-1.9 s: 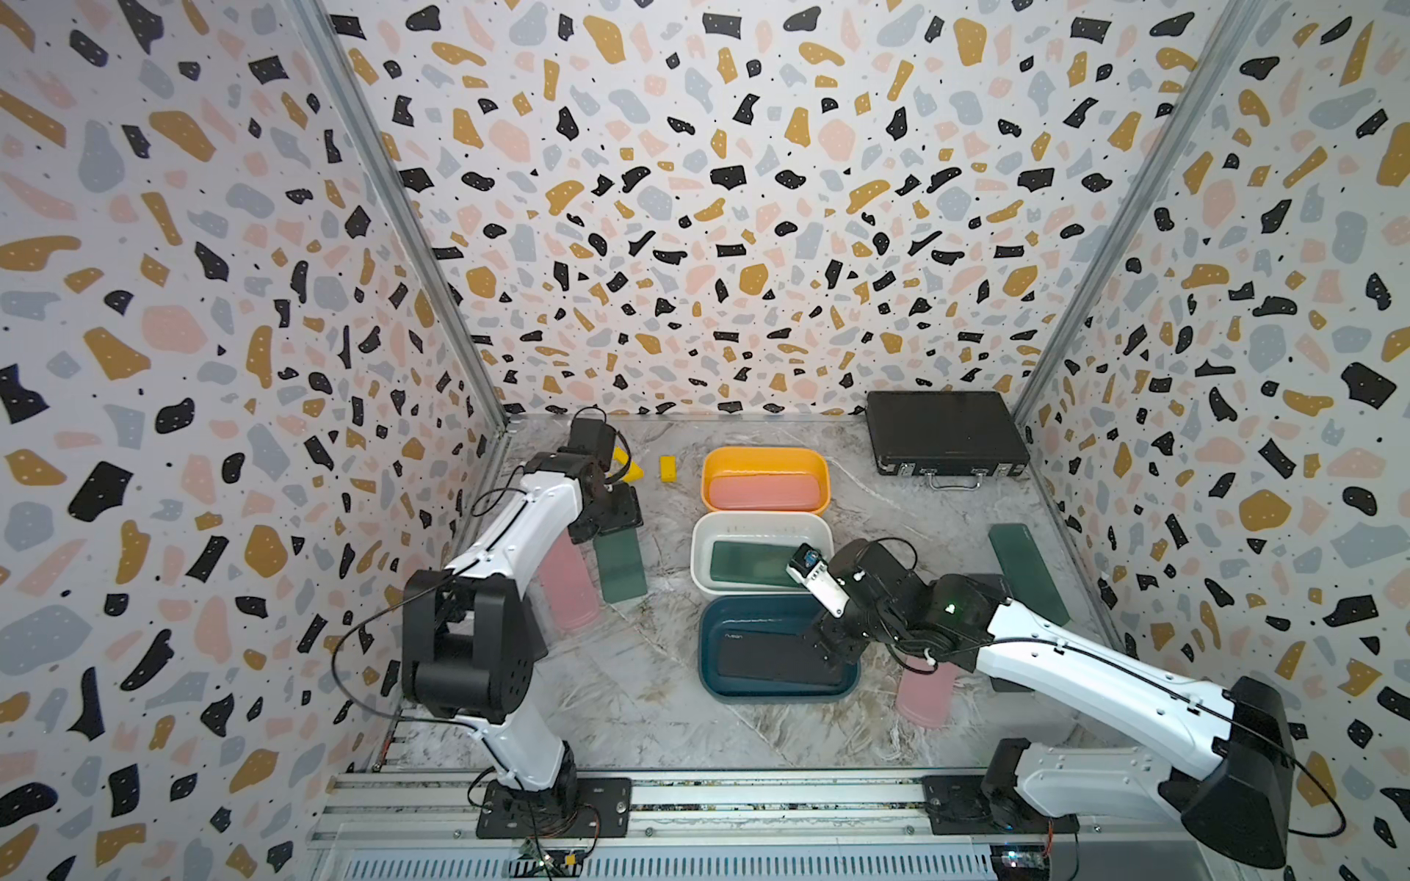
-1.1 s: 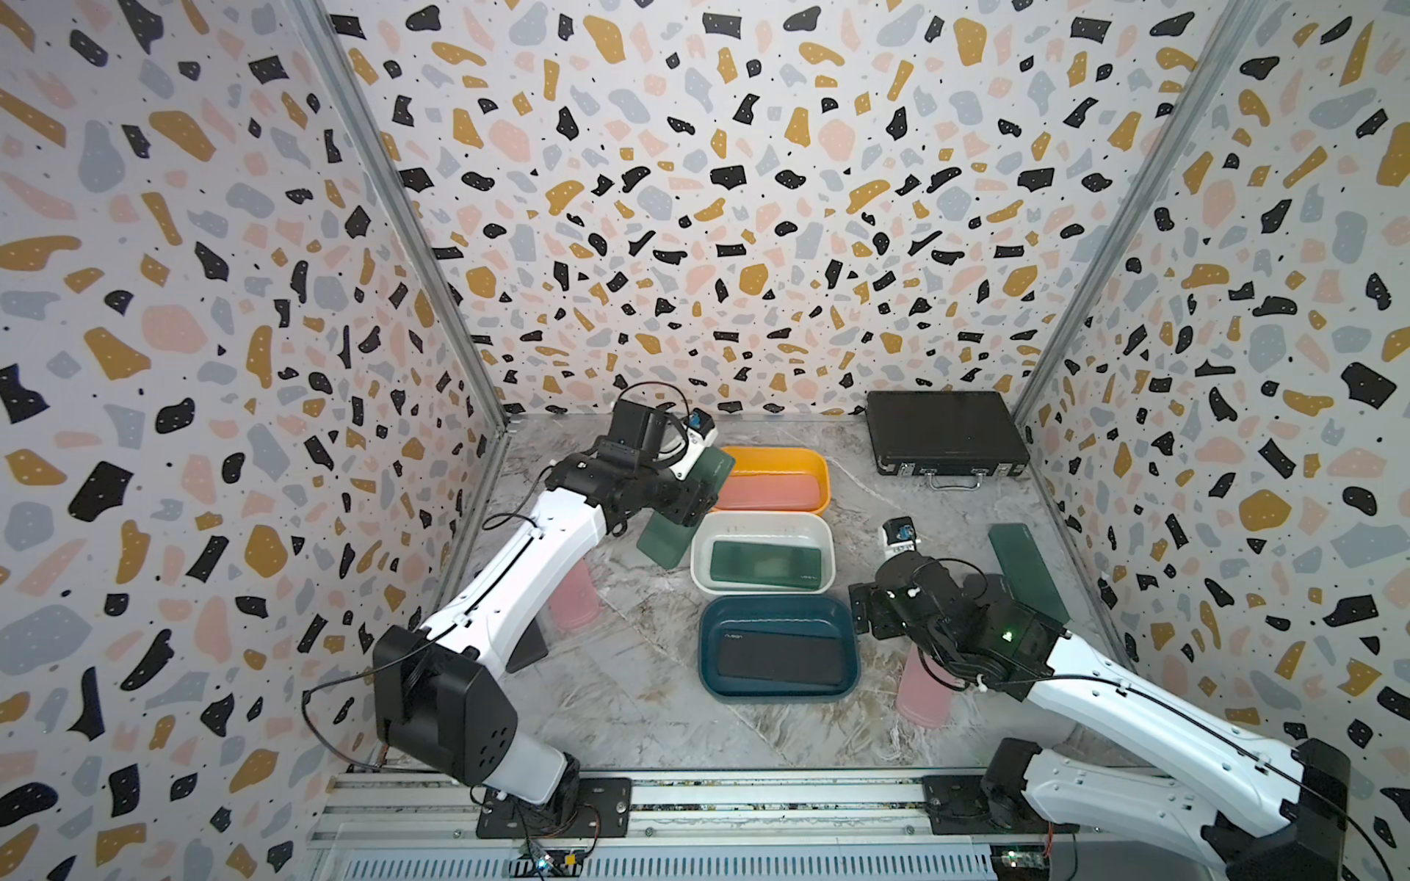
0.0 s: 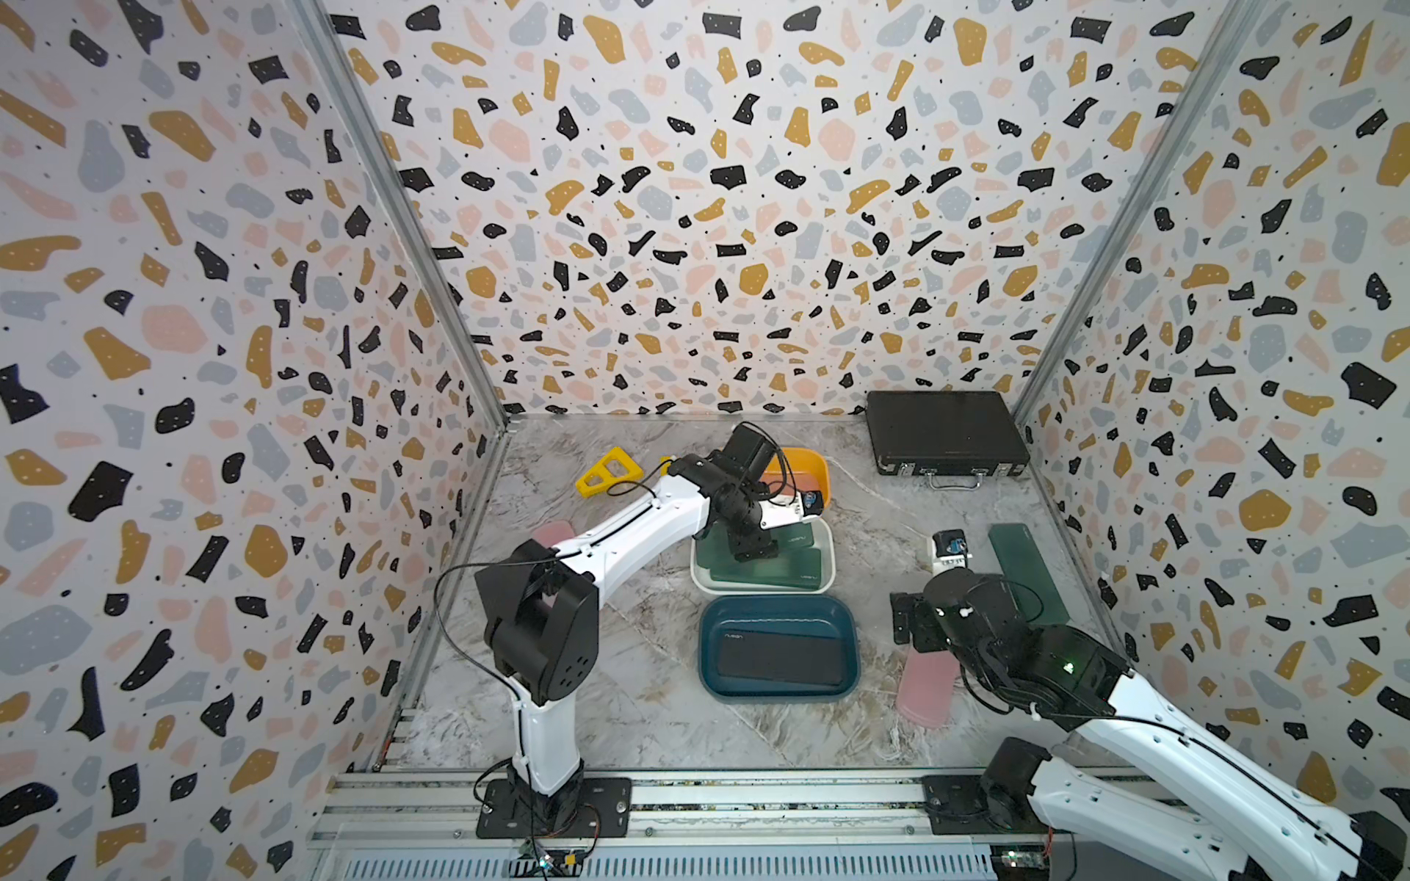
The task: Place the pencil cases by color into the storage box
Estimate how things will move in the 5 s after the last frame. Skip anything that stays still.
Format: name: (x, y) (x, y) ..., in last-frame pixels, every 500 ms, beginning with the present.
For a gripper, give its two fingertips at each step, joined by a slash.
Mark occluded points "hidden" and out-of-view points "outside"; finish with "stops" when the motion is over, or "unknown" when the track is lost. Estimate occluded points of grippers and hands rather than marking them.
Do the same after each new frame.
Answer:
left gripper: (754, 531)/(756, 562) (762, 535)/(762, 568) (764, 535)/(764, 570) (766, 533)/(766, 570) (769, 532)/(769, 573) (774, 531)/(774, 577) (774, 528)/(775, 574) (767, 517)/(768, 557) (760, 528)/(743, 568) (754, 542)/(738, 584) (751, 524)/(740, 568)
right gripper: (892, 597)/(897, 643) (895, 601)/(899, 648) (896, 605)/(901, 651) (898, 606)/(903, 654) (901, 607)/(905, 655) (906, 610)/(910, 656) (910, 604)/(914, 651) (922, 584)/(926, 629) (949, 551)/(951, 594) (974, 520)/(972, 559) (985, 542)/(1044, 553)

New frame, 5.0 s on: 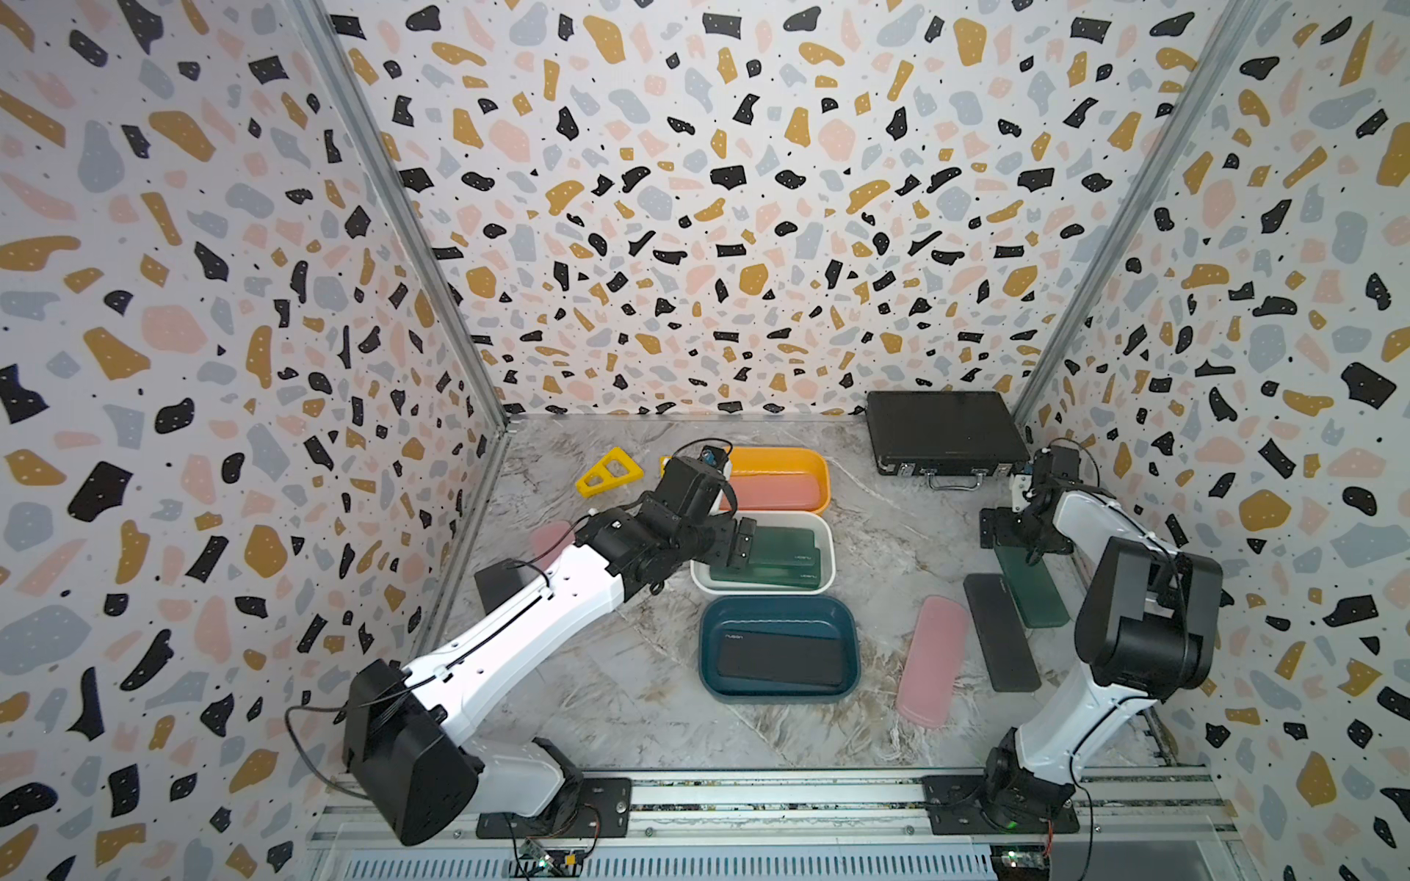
green pencil case: (1027, 573) (1027, 573) (1026, 573) (1025, 573) (1030, 566) (989, 556) (936, 545) (884, 535) (835, 541) (786, 546) (763, 550)
left gripper: (751, 524)/(740, 568) (758, 524)/(749, 568) (760, 526)/(751, 568) (760, 526)/(751, 568) (758, 519)/(749, 561) (738, 515)/(735, 557) (714, 512)/(716, 554) (690, 509)/(698, 551) (666, 510)/(678, 551) (642, 511)/(658, 551) (627, 511)/(644, 551)
right gripper: (985, 542)/(1044, 553) (989, 546)/(1051, 551) (994, 553)/(1050, 553) (996, 553)/(1047, 553) (1005, 544)/(1053, 549) (965, 542)/(1011, 543) (913, 543)/(956, 536) (861, 544)/(901, 529) (821, 559)/(846, 530) (781, 573)/(791, 532) (757, 583)/(762, 533)

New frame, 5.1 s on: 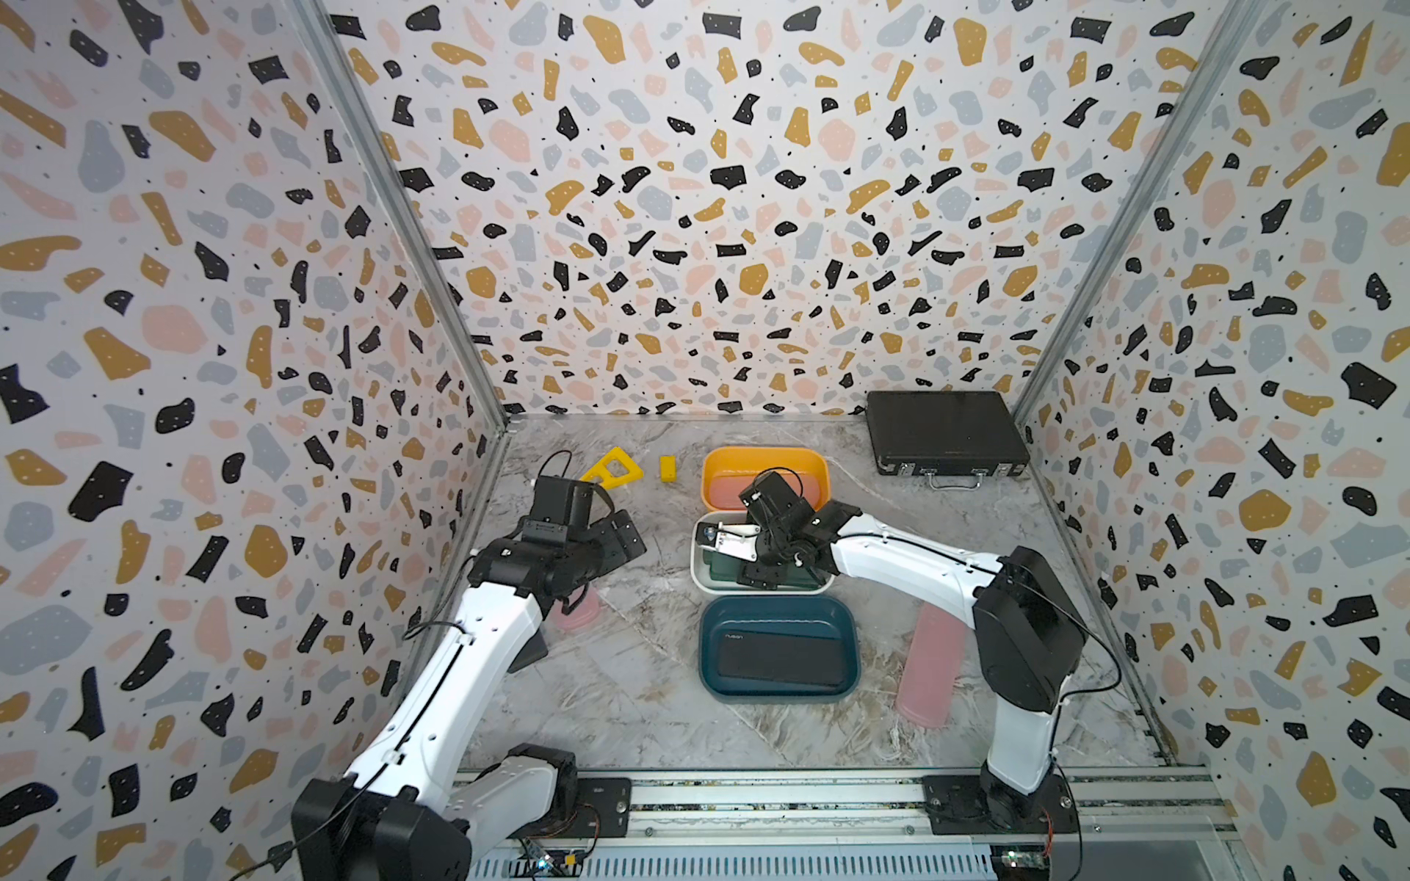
left gripper: (626, 511)/(643, 551) (625, 514)/(642, 554) (624, 516)/(641, 555) (624, 518)/(641, 555) (624, 518)/(641, 555) (624, 518)/(641, 555) (624, 519)/(641, 557) (618, 525)/(636, 563) (586, 534)/(611, 559) (542, 570)/(591, 548) (540, 564)/(591, 545)
right gripper: (756, 584)/(760, 533) (752, 586)/(756, 533) (748, 587)/(753, 533) (746, 589)/(751, 533) (745, 590)/(749, 533) (745, 591)/(749, 532) (745, 592)/(750, 530) (751, 591)/(756, 531) (762, 598)/(767, 547) (782, 614)/(769, 581) (789, 624)/(773, 595)

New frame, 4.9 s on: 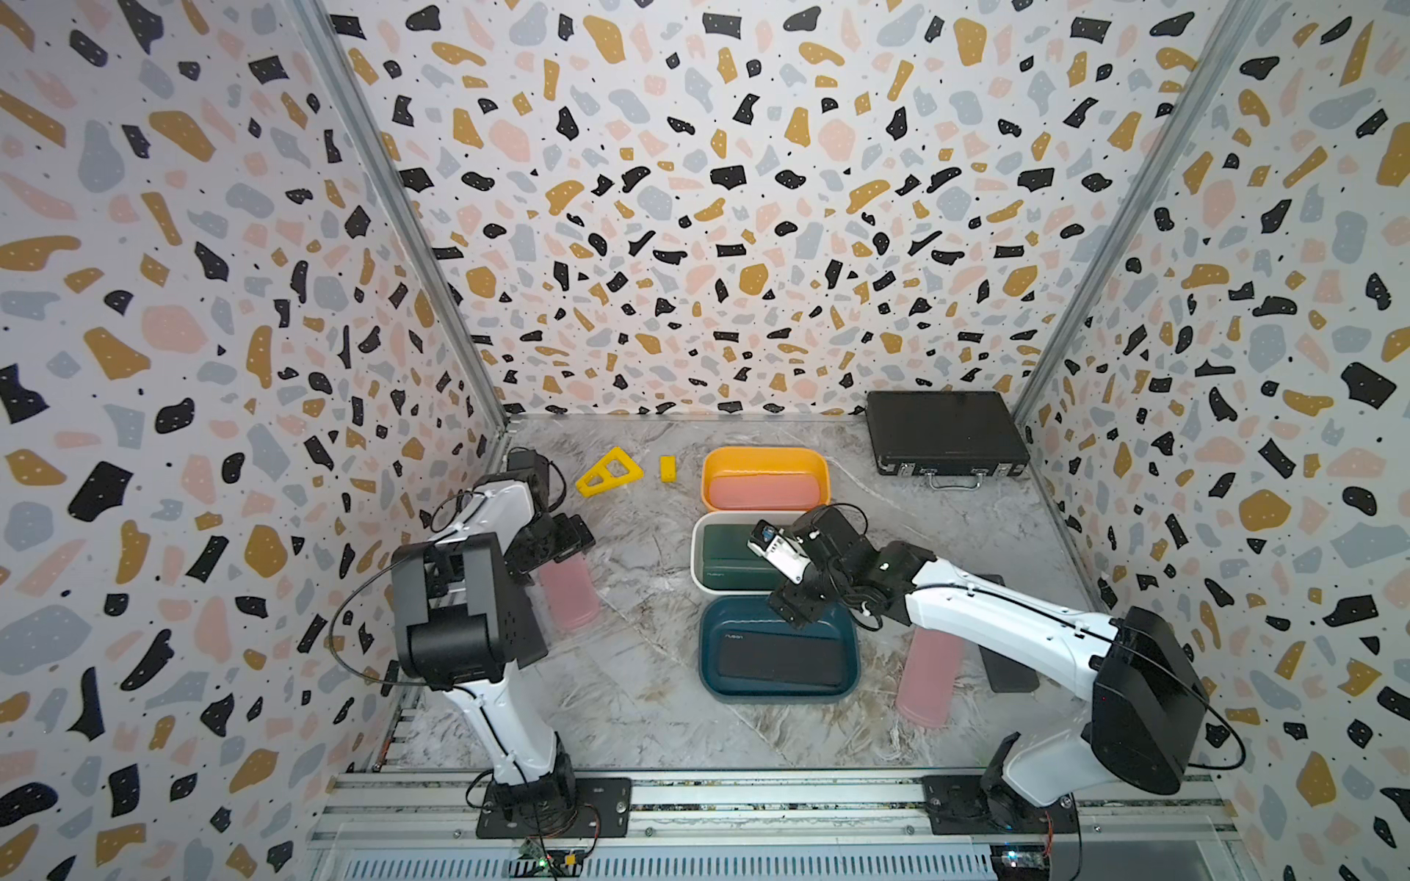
pink pencil case: (564, 577) (564, 577) (564, 577) (568, 567) (583, 546) (615, 507) (652, 522) (681, 549) (702, 553) stops
left gripper: (540, 564)/(591, 544) (540, 568)/(595, 548) (540, 570)/(591, 553) (541, 562)/(591, 543) (555, 547)/(604, 532) (588, 522)/(639, 518) (628, 520)/(665, 559) (662, 543)/(691, 583) (685, 548)/(709, 590) stops
right gripper: (789, 623)/(773, 595) (791, 626)/(773, 597) (791, 623)/(773, 595) (798, 623)/(776, 593) (804, 608)/(780, 577) (811, 568)/(784, 540) (784, 507)/(760, 489) (763, 507)/(746, 494) stops

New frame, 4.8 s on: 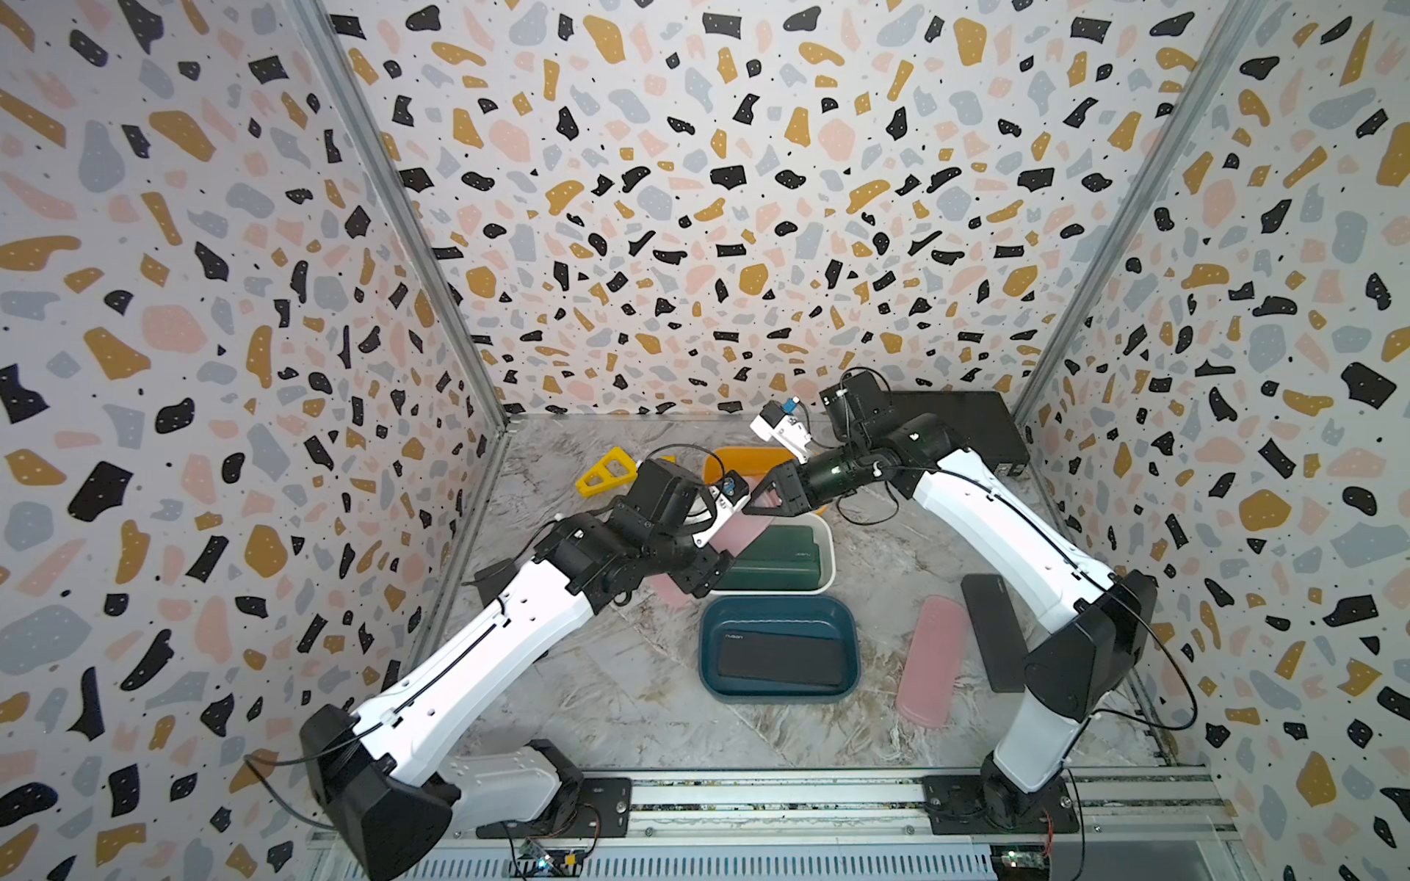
pink pencil case: (709, 551) (713, 538) (729, 487) (760, 447) (761, 455) (762, 464) (762, 472) (761, 478) stops
left gripper: (692, 544)/(716, 588) (694, 544)/(720, 586) (714, 531)/(705, 577) (683, 502)/(679, 549) (674, 503)/(672, 549) (664, 504)/(665, 550) (656, 505)/(659, 551) (656, 506)/(659, 552) (656, 507)/(659, 553) (649, 506)/(652, 551) (609, 501)/(619, 540)
right gripper: (754, 513)/(745, 507) (752, 504)/(743, 496) (773, 467)/(765, 456) (789, 440)/(782, 429) (790, 448)/(783, 438) (790, 456)/(784, 447) (793, 465)/(786, 456) (801, 477)/(794, 469) (807, 485)/(801, 473) (815, 490)/(811, 470) (846, 506)/(848, 473)

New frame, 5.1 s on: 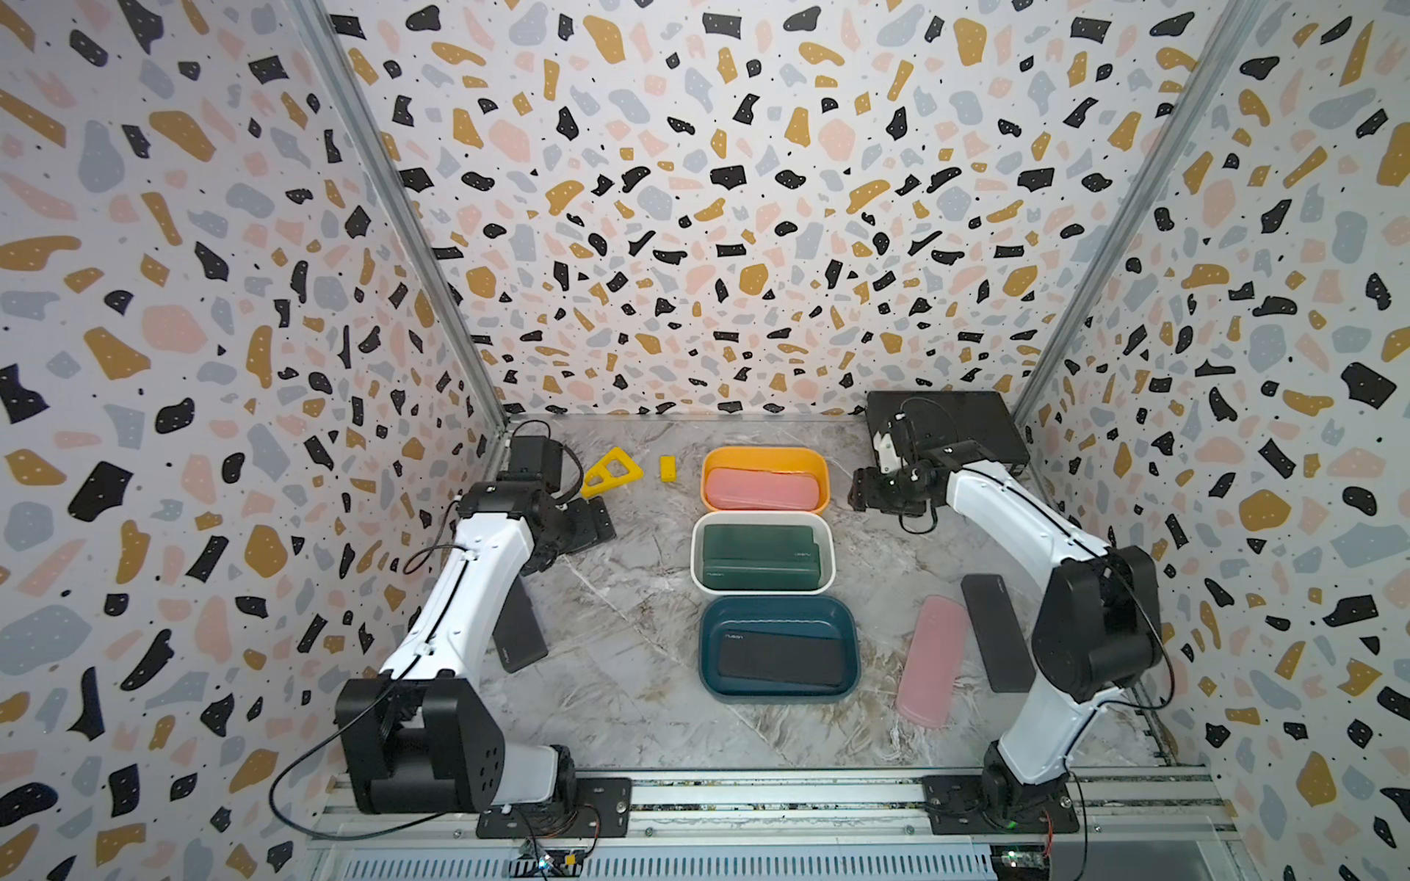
pink pencil case: (932, 661) (932, 661) (932, 661) (932, 661) (932, 661) (930, 659) (916, 586) (880, 515) (844, 477) (816, 459) (795, 451)
left gripper: (602, 500)/(613, 537) (604, 509)/(617, 548) (619, 518)/(630, 559) (621, 522)/(630, 564) (624, 524)/(632, 566) (624, 526)/(632, 568) (626, 533)/(634, 575) stops
right gripper: (853, 509)/(855, 474) (906, 595)/(961, 599) (908, 641)/(967, 659) (899, 641)/(961, 665) (897, 641)/(958, 667) (903, 641)/(956, 665) (892, 581)/(943, 588) (856, 520)/(903, 507) (825, 486)/(865, 468) (800, 473)/(835, 452) (784, 467)/(813, 442)

